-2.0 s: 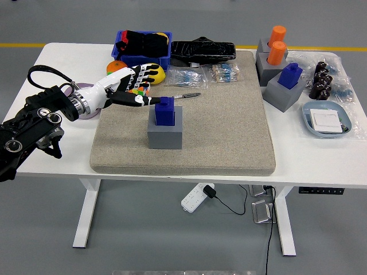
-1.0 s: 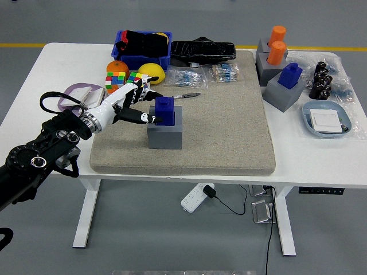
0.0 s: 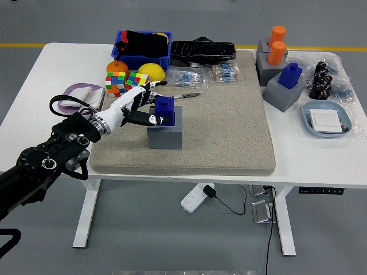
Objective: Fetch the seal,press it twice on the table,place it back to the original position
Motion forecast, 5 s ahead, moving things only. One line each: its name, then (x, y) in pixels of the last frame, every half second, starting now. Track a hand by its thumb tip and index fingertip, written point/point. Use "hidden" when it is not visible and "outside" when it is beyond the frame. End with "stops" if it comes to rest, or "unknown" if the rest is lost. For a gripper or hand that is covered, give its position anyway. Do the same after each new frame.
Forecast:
blue square seal: (165, 113) (165, 109) (163, 104) (146, 93) (118, 105) (117, 121) (116, 125) (141, 103) (170, 100) (175, 105) (168, 106)
black and white robot hand: (170, 120)/(167, 83) (170, 113)/(169, 83) (169, 107)/(168, 79) (152, 96)/(149, 67) (124, 108)/(118, 82) (123, 123)/(116, 100) (123, 128)/(115, 105) (147, 109)/(143, 82) (174, 107)/(177, 78) (180, 112)/(184, 85) (173, 113)/(176, 86)

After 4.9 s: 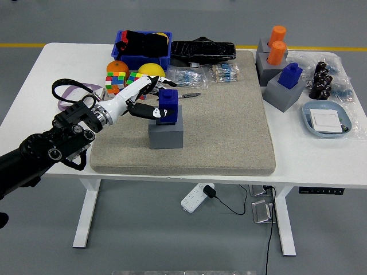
black and white robot hand: (173, 112)/(176, 85) (172, 114)/(175, 87) (172, 115)/(174, 89) (170, 114)/(173, 87) (170, 115)/(173, 88) (171, 118)/(174, 92) (170, 119)/(174, 91) (169, 119)/(173, 91) (169, 127)/(172, 89) (168, 107)/(165, 77) (144, 75)/(138, 59)

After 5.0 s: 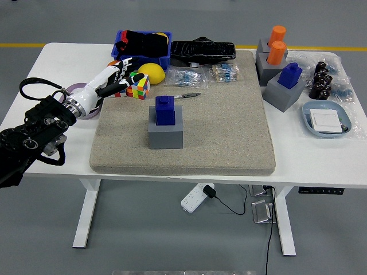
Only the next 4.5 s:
black and white robot hand: (144, 75)/(138, 59) (111, 72)/(99, 50) (104, 69)/(91, 46) (100, 70)/(88, 49) (104, 69)/(92, 47) (101, 65)/(88, 43) (100, 61)/(87, 39) stops

